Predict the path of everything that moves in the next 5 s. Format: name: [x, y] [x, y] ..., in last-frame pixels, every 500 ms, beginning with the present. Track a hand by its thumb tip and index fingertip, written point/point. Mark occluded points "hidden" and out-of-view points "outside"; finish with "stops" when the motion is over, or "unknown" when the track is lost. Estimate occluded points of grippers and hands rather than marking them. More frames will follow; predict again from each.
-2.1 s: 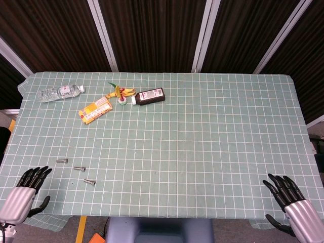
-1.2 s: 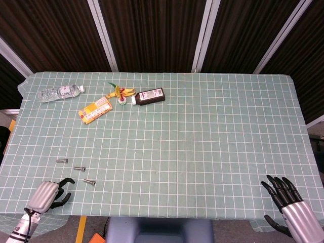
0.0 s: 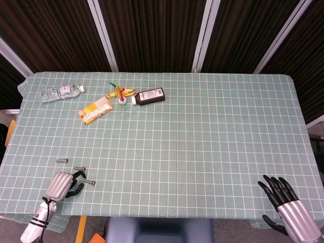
left robot hand: [83, 184]/[85, 178] [84, 183]/[86, 178] [84, 182]/[86, 178] [85, 182]/[86, 178] [88, 183]/[90, 180] [89, 184]/[92, 178] [76, 179]/[80, 169] [71, 173]/[74, 165] [74, 172]/[75, 166] [74, 171]/[74, 167] [74, 169]/[74, 165]

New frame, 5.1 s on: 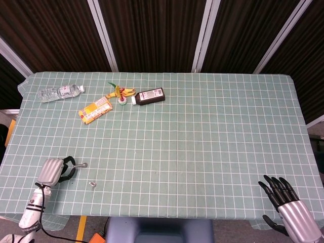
silver metal bolt: hidden hidden hidden [62, 161] [62, 161] [63, 161] [64, 159] [65, 158] [68, 158] [70, 159] [72, 159]
left robot hand: [74, 169]/[74, 165] [78, 167]/[78, 162] [76, 166]/[77, 159] [66, 166]/[67, 158] [59, 166]/[60, 159] [59, 164]/[58, 159] [60, 162]/[59, 158] [60, 160]/[60, 156] [64, 160]/[63, 156] [67, 161]/[66, 157] [68, 160]/[68, 156]

